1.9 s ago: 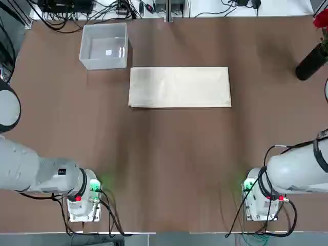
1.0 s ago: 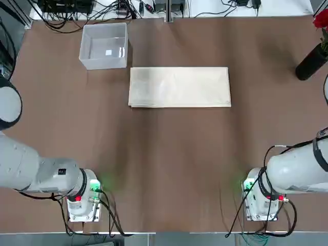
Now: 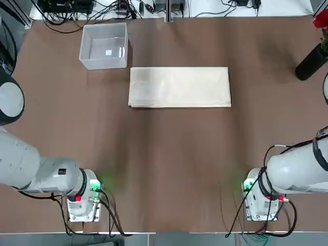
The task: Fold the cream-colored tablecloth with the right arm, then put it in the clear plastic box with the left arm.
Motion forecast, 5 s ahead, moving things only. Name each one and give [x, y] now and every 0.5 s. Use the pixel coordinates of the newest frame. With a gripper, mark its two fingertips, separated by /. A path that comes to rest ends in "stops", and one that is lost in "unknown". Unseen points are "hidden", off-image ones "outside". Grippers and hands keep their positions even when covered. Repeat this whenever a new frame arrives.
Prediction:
right gripper: outside outside outside [260, 30]/[274, 32] [253, 43]/[265, 48] [247, 56]/[257, 64] [239, 65]/[250, 73] [235, 69]/[245, 77] [230, 73]/[241, 80] [226, 76]/[236, 83] [223, 78]/[233, 85]

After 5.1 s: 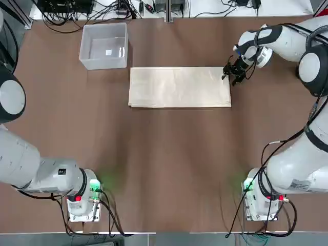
right gripper: [222, 79]/[233, 85] [221, 80]/[232, 86] [221, 84]/[231, 87] [222, 86]/[230, 88] [222, 87]/[227, 87] [222, 87]/[224, 86] [221, 86]/[223, 86] [220, 86]/[222, 85] [220, 83]/[222, 82] [222, 79]/[224, 79] [224, 73]/[226, 72]

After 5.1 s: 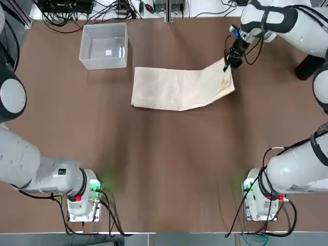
cream-colored tablecloth: [183, 87] [182, 86] [181, 86] [180, 85] [178, 85] [179, 85] [179, 84] [175, 84] [171, 84] [168, 83] [167, 83]
right gripper: [224, 71]/[226, 71] [221, 68]/[223, 67] [218, 64]/[220, 63] [214, 60]/[216, 59] [210, 57]/[213, 56] [212, 58]/[215, 56] [211, 56]/[214, 55] [205, 50]/[208, 49] [199, 47]/[202, 47] [193, 45]/[196, 46] [188, 46]/[190, 46]

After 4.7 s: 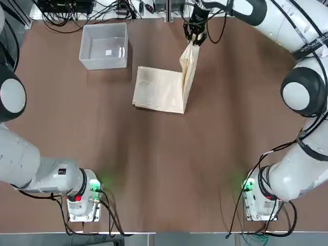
cream-colored tablecloth: [168, 83] [166, 83] [164, 84] [163, 85] [163, 85] [163, 85] stops
right gripper: [191, 45]/[194, 45] [186, 46]/[188, 47] [180, 50]/[183, 50] [176, 51]/[178, 52] [173, 51]/[175, 51] [171, 53]/[173, 53] [168, 54]/[171, 55] [164, 56]/[167, 56] [161, 57]/[163, 58] [158, 60]/[161, 61] [156, 63]/[159, 63]

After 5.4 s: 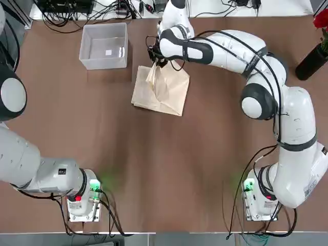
left gripper: outside outside outside outside outside outside outside [120, 42]/[107, 45] [136, 55]/[123, 58] [141, 67]/[130, 68] [144, 73]/[132, 74]
right gripper: [155, 65]/[157, 66] [153, 65]/[155, 66] [151, 67]/[153, 68] [150, 69]/[152, 70] [148, 71]/[151, 72] [145, 71]/[150, 74] [142, 68]/[153, 75] [159, 60]/[172, 67] [188, 39]/[202, 45] [214, 22]/[229, 27] [237, 9]/[251, 12]

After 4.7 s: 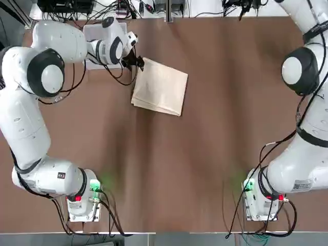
cream-colored tablecloth: [159, 87] [159, 87] [159, 87] [159, 88] [159, 87] [151, 83] [149, 86] [154, 93] [155, 96] [147, 96] [148, 100]
left gripper: [142, 71]/[131, 71] [145, 75]/[133, 75] [145, 78]/[135, 78] [143, 80]/[139, 79] [142, 77]/[139, 76] [135, 69]/[133, 68] [137, 68]/[135, 67] [147, 73]/[145, 73] [145, 78]/[143, 78] [136, 77]/[134, 76] [140, 85]/[138, 84]
right gripper: [224, 16]/[239, 20] [245, 4]/[259, 6] outside outside outside [276, 3]/[298, 4] [276, 3]/[298, 4] [277, 3]/[299, 4] [275, 3]/[297, 4] stops

